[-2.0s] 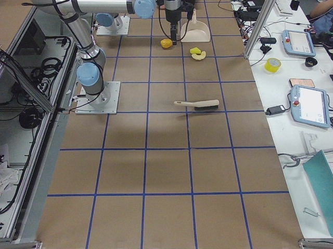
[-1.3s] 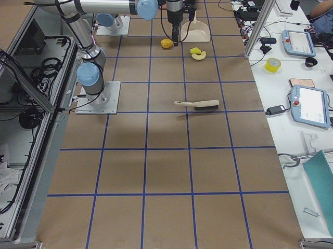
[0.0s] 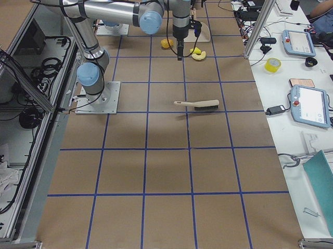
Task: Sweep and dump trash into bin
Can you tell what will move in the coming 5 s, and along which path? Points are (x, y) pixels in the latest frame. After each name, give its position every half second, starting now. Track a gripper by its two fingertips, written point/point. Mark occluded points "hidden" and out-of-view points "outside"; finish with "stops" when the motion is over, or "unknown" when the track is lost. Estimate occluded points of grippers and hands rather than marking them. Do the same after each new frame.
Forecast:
cream hand brush with black bristles: (200, 105) (200, 105) (200, 105) (200, 105) (200, 105) (200, 105) (200, 105) (200, 105) (200, 93) (200, 81) (199, 71)
robot's left gripper: (202, 8)/(193, 11) (201, 14)/(193, 16) (199, 17)/(191, 18) (199, 18)/(190, 18) (199, 20)/(189, 20) (198, 21)/(188, 21) (196, 22)/(190, 22) stops
robot's right gripper: (180, 50)/(180, 60) (184, 66)/(186, 78) (187, 81)/(190, 92) (188, 91)/(191, 103) (185, 97)/(188, 108) (184, 100)/(187, 111) (183, 102)/(184, 110) (183, 105)/(184, 108) (186, 100)/(186, 103) (186, 84)/(187, 87) (183, 68)/(184, 71)

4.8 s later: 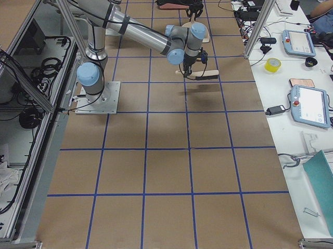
cream hand brush with black bristles: (200, 75) (197, 67) (195, 59) (193, 52) (191, 44) (191, 41) (192, 39) (192, 37) (185, 41) (177, 44) (173, 44)
beige dustpan: (195, 31) (195, 31) (195, 32) (195, 32) (195, 32) (193, 31) (190, 31) (188, 30) (182, 30) (176, 30) (173, 31)
yellow sponge piece: hidden hidden (195, 51) (195, 45) (196, 39) (195, 34) (193, 30) (192, 26) (186, 27) (181, 27) (177, 27)
pale yellow curved peel: hidden hidden (199, 55) (198, 48) (196, 41) (195, 37) (193, 34) (192, 31) (186, 31) (180, 32) (177, 32)
robot's left gripper: (194, 23)/(190, 23) (194, 23)/(190, 23) (194, 23)/(190, 23) (193, 23)/(190, 23) (193, 23)/(190, 23) (193, 23)/(190, 23) (193, 23)/(190, 23) (188, 20)/(185, 20) (177, 19)/(173, 19) (173, 21)/(170, 20) (173, 21)/(169, 21)
robot's right gripper: (184, 74)/(185, 77) (182, 63)/(182, 66) (180, 58)/(180, 60) (178, 52)/(178, 54) (178, 41)/(178, 44) (179, 33)/(178, 35) (178, 31)/(178, 34) (178, 34)/(177, 36) (167, 39)/(167, 41) (162, 41)/(161, 43) (157, 42)/(157, 44)

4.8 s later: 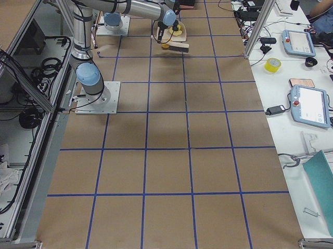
cream hand brush with black bristles: (173, 46) (172, 42) (170, 38) (170, 36) (171, 36) (185, 46) (198, 56) (206, 68) (208, 82) (210, 97) (207, 100)
beige dustpan: (173, 31) (173, 31) (173, 31) (173, 31) (173, 31) (173, 31) (173, 31) (174, 30) (174, 29) (175, 27) (175, 12)
orange potato-shaped lump: (166, 44) (168, 39) (169, 34) (170, 32) (170, 32) (169, 33) (169, 33) (169, 33) (170, 32) (170, 31) hidden
robot's left gripper: (173, 21)/(169, 21) (173, 21)/(170, 21) (173, 21)/(170, 21) (173, 21)/(170, 21) (173, 21)/(170, 21) (173, 21)/(170, 20) (174, 20)/(170, 20) (174, 20)/(170, 20) (174, 20)/(170, 20) (175, 19)/(171, 19) (178, 3)/(175, 3)
robot's right gripper: (159, 41)/(159, 44) (154, 41)/(154, 43) (154, 36)/(153, 38) (158, 29)/(157, 31) (159, 31)/(158, 33) (166, 34)/(165, 36) (181, 47)/(180, 50) (191, 68)/(191, 71) (194, 86)/(194, 89) (193, 94)/(193, 98) (190, 97)/(190, 101)

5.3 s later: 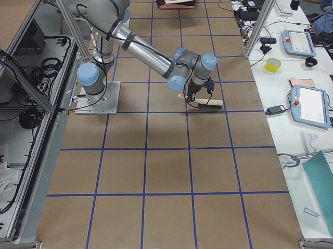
robot's right gripper: (187, 99)/(187, 102) (186, 100)/(186, 103) (186, 101)/(186, 104) (185, 101)/(185, 104) (185, 98)/(186, 105) (187, 96)/(187, 105) (189, 81)/(188, 92) (190, 56)/(189, 68) (190, 46)/(189, 57) (189, 44)/(188, 55) (189, 43)/(188, 54)

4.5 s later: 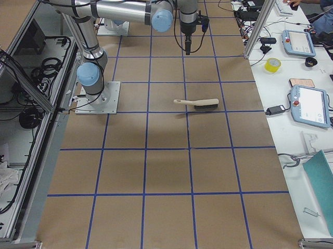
beige dustpan: hidden hidden hidden hidden hidden hidden (196, 20) (195, 24) (194, 29) stops
robot's left gripper: outside outside outside outside outside outside (197, 11)/(193, 11) (196, 17)/(192, 17) (196, 22)/(193, 22) (198, 22)/(191, 21) (200, 13)/(189, 12)
robot's right gripper: (189, 44)/(188, 55) (189, 43)/(188, 54) (189, 43)/(188, 54) (189, 43)/(188, 54) (189, 43)/(188, 54) (189, 43)/(188, 54) (189, 43)/(188, 54) (189, 43)/(188, 54) (189, 43)/(188, 54) (187, 42)/(186, 53) (184, 38)/(183, 48)

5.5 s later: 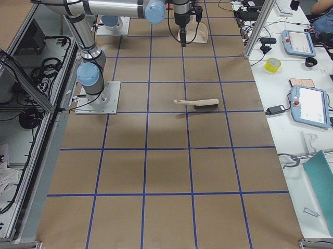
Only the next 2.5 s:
robot's left gripper: (195, 2)/(184, 3) outside outside outside outside outside

